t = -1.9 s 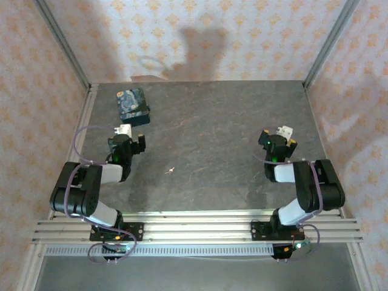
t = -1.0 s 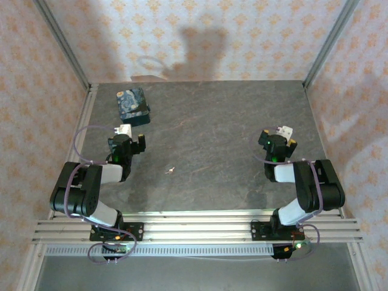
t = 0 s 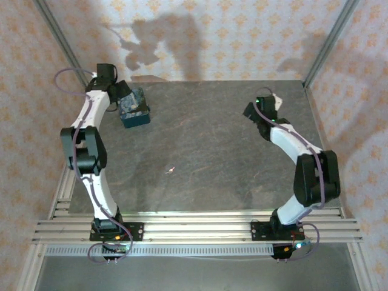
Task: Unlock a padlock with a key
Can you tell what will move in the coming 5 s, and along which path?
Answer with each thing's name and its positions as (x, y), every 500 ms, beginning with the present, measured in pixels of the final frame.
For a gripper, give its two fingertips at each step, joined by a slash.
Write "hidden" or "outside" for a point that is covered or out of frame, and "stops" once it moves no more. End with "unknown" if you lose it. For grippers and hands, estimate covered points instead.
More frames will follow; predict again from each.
blue Starry Night tin box: (134, 108) (140, 105) (180, 114) (193, 118) (195, 117) stops
small blue padlock: (149, 110) (155, 108) (193, 123) (205, 129) (206, 128) (205, 126) (201, 128) (198, 129) stops
robot's left gripper: (109, 98)/(125, 90) (124, 101)/(135, 95) (170, 104)/(180, 104) (160, 103)/(176, 103) (181, 135)/(190, 130) (179, 120)/(186, 116) (173, 116)/(182, 113) (154, 129)/(166, 129) (162, 169)/(168, 171) (167, 170)/(175, 172) (168, 169)/(174, 172)
robot's right gripper: (247, 111)/(266, 117) (226, 117)/(243, 121) (214, 125)/(230, 128) (206, 95)/(223, 97) (201, 104)/(214, 105) (201, 115)/(212, 116) (198, 123)/(212, 125) (207, 131)/(221, 134) (198, 141)/(213, 144) stops

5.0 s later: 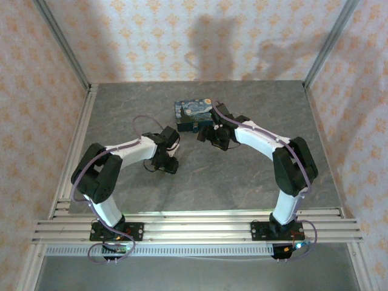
small silver keys: hidden hidden hidden hidden hidden hidden (191, 123) (193, 122) (193, 121) (194, 120) (196, 117)
robot's left gripper: (168, 169)/(174, 172) (169, 170)/(170, 171) (175, 170)/(175, 170) (177, 171)/(177, 171) (180, 166)/(180, 166) (184, 128)/(184, 128) (190, 123)/(190, 123) (191, 122)/(191, 122) (192, 123)/(192, 123) (187, 119)/(191, 122) (172, 120)/(183, 124)
robot's right gripper: (198, 141)/(213, 144) (199, 143)/(214, 146) (205, 142)/(219, 147) (207, 141)/(220, 146) (206, 135)/(216, 141) (201, 114)/(205, 115) (189, 117)/(192, 116) (189, 118)/(192, 117) (190, 119)/(191, 119) (194, 119)/(194, 119) (208, 106)/(209, 106)

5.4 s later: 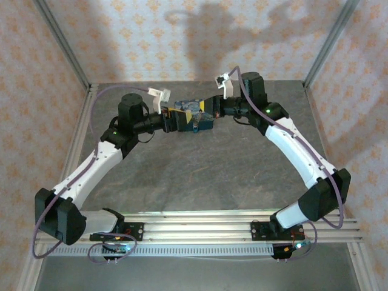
small blue padlock: (195, 130) (195, 130) (195, 130) (195, 130) (195, 130) (195, 130) (194, 130) (190, 130) (187, 130) (188, 130) (192, 132)
small silver keys: (198, 113) (198, 109) (198, 107) (199, 107) (199, 109) (192, 114) (184, 119) hidden hidden hidden hidden
robot's left gripper: (186, 113)/(192, 117) (194, 109)/(197, 110) (195, 109)/(197, 109) (198, 110)/(200, 109) (199, 109)/(199, 109) (191, 114)/(191, 114) (169, 123)/(170, 123) (163, 121)/(163, 121) (167, 115)/(167, 115) (164, 106)/(164, 106) (172, 114)/(172, 114)
robot's right gripper: (199, 106)/(200, 106) (197, 106)/(197, 105) (198, 103)/(199, 103) (198, 103)/(199, 103) (199, 103)/(199, 103) (199, 104)/(206, 103) (199, 113)/(209, 114) (207, 109)/(218, 111) (195, 125)/(205, 125) (203, 121)/(213, 122) (199, 110)/(208, 113)

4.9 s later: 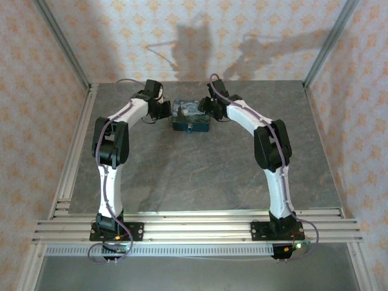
blue Starry Night tin box: (191, 116) (199, 128) (203, 137) (203, 137) (203, 136) (202, 133) (202, 131) (202, 130) (201, 133) stops
small blue padlock: (189, 130) (200, 142) (206, 152) hidden hidden hidden hidden hidden hidden (199, 145) (198, 144)
small silver keys: hidden hidden hidden hidden hidden hidden hidden hidden (183, 154) (188, 152) (191, 149)
robot's left gripper: (171, 113)/(171, 113) (181, 131)/(181, 131) (170, 136)/(170, 136) (160, 144)/(160, 144) (157, 151)/(157, 151) (156, 152)/(157, 152) (156, 154)/(156, 154) (165, 155)/(165, 155) (183, 155)/(183, 155) (187, 154)/(187, 154) (190, 150)/(190, 150)
robot's right gripper: (199, 109)/(208, 111) (210, 126)/(219, 128) (214, 124)/(228, 126) (201, 159)/(213, 156) (193, 150)/(203, 148) (194, 151)/(203, 149) (197, 148)/(200, 148) (197, 149)/(200, 149) (195, 144)/(198, 145) stops

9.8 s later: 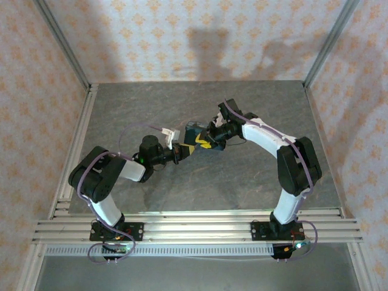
small blue padlock: (199, 145) (200, 145) (201, 146) (201, 146) (201, 147) (202, 146) (202, 146) (202, 147) (203, 149) (202, 153) (202, 155)
small silver keys: (196, 147) (197, 146) (196, 147) (195, 148) (195, 149) (198, 148) (200, 149) (201, 150) (202, 152) (199, 158) (199, 159)
robot's left gripper: (194, 149)/(194, 149) (196, 148)/(196, 148) (198, 148)/(198, 148) (194, 146)/(198, 148) (191, 148)/(194, 150) (196, 146)/(198, 147) (198, 147)/(199, 148) (199, 149)/(200, 149) (201, 152)/(201, 152) (198, 158)/(198, 158) (198, 158)/(198, 158)
robot's right gripper: (197, 143)/(199, 144) (197, 143)/(199, 144) (198, 144)/(200, 145) (199, 145)/(201, 146) (199, 144)/(201, 145) (199, 144)/(201, 145) (199, 144)/(201, 145) (199, 145)/(201, 146) (200, 147)/(203, 149) (197, 148)/(202, 152) (199, 150)/(208, 154)

